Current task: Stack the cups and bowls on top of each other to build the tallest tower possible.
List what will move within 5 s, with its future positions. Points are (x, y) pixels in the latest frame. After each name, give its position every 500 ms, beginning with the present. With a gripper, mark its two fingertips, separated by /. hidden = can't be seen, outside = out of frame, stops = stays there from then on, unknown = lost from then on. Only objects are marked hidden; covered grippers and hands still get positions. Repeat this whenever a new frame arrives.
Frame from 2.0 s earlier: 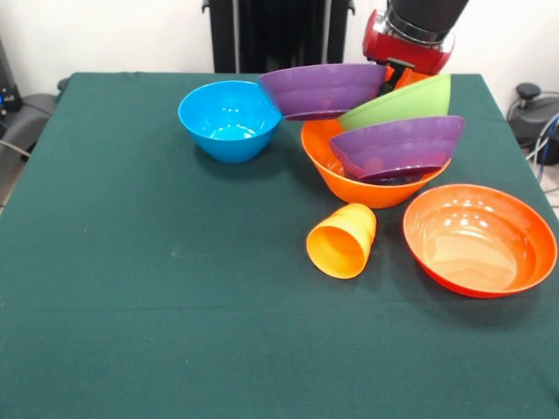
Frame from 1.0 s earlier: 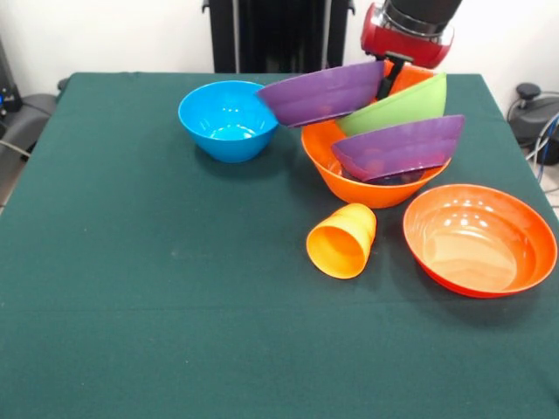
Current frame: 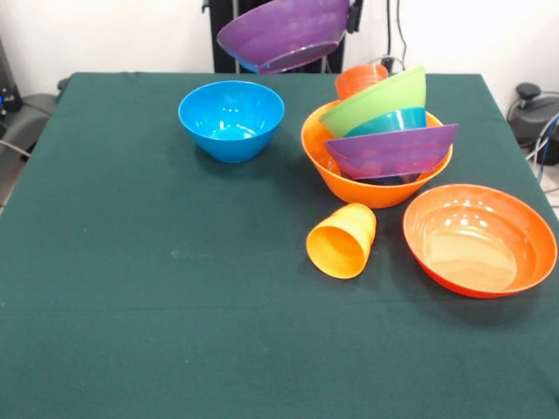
purple shallow bowl: (286, 33) (309, 34) (332, 42) (369, 50) (376, 55) (354, 72) (333, 84) (334, 88) (356, 73) (351, 66) (389, 70)
orange cup: (366, 93) (364, 93) (366, 93) (366, 94) (366, 95) (367, 97) (373, 98) (378, 100) hidden (345, 104) (345, 104)
gripper: (348, 32)/(348, 32) (369, 29)/(369, 29) (393, 39)/(393, 39) (433, 40)/(433, 40) (442, 45)/(442, 45) (415, 61)/(415, 61) (385, 74)/(385, 74) (391, 75)/(391, 75) (424, 53)/(424, 53) (420, 30)/(420, 30) (446, 35)/(446, 35)

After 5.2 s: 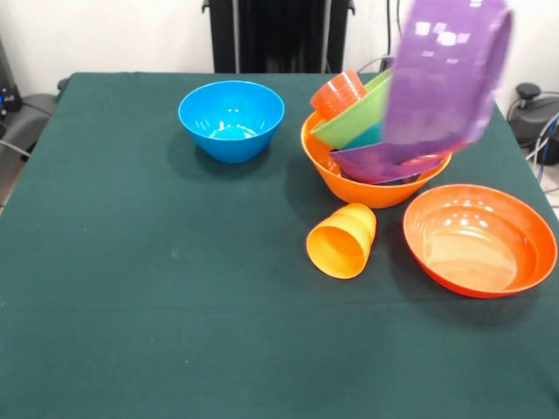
purple shallow bowl: (446, 73) (512, 74) (473, 80) (462, 63) (475, 33) (451, 24) (407, 41) (393, 43) (391, 38) (384, 42) (380, 44)
gripper: (501, 25)/(501, 25) (557, 15)/(557, 15) (523, 28)/(523, 28) (510, 10)/(510, 10) outside outside outside outside outside outside (415, 2)/(415, 2)

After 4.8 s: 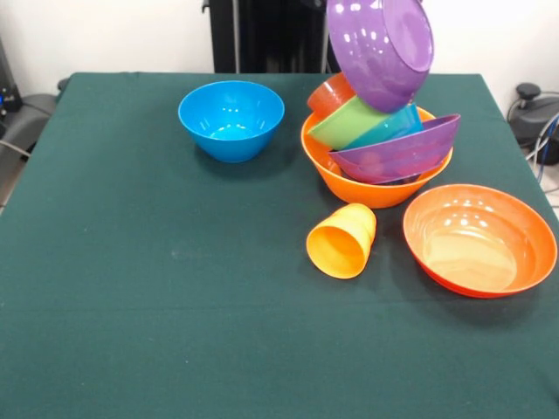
purple shallow bowl: (380, 44) (379, 45) (385, 40) (386, 44) (382, 55) (383, 57) (380, 62) (384, 64) (381, 77) (376, 92) (377, 95)
gripper: (416, 0)/(416, 0) (414, 2)/(414, 2) outside (421, 6)/(421, 6) (420, 17)/(420, 17) (420, 18)/(420, 18) (419, 25)/(419, 25) (422, 29)/(422, 29) (431, 27)/(410, 35) (426, 38)/(404, 46) (431, 46)/(409, 53)

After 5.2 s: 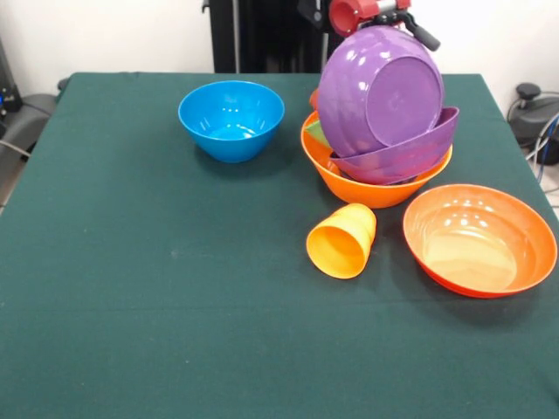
purple shallow bowl: (380, 94) (382, 80) (383, 72) (377, 69) (385, 54) (388, 52) (387, 61) (388, 60) (391, 59) (333, 166) (250, 271)
yellow cup: (341, 241) (341, 241) (341, 241) (341, 241) (341, 241) (341, 241) (341, 241) (341, 241) (341, 241) (341, 261) (405, 327)
gripper: (437, 43)/(416, 50) (444, 32)/(423, 37) (453, 15)/(431, 19) (448, 5)/(426, 8) (430, 8)/(412, 10) (419, 9)/(419, 9) (420, 10)/(420, 10) (422, 10)/(422, 10) (424, 8)/(424, 8) (435, 6)/(414, 9) (437, 6)/(413, 9)

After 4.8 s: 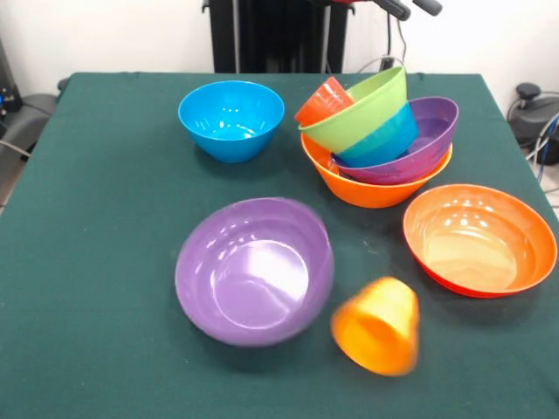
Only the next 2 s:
purple shallow bowl: (254, 271) (239, 269) (238, 268) (246, 269) (241, 271)
yellow cup: (377, 327) (470, 325) (525, 324) stops
gripper: (437, 6)/(413, 9) (439, 6)/(415, 9) (444, 5)/(420, 9) (443, 6)/(419, 9) (405, 43)/(381, 49)

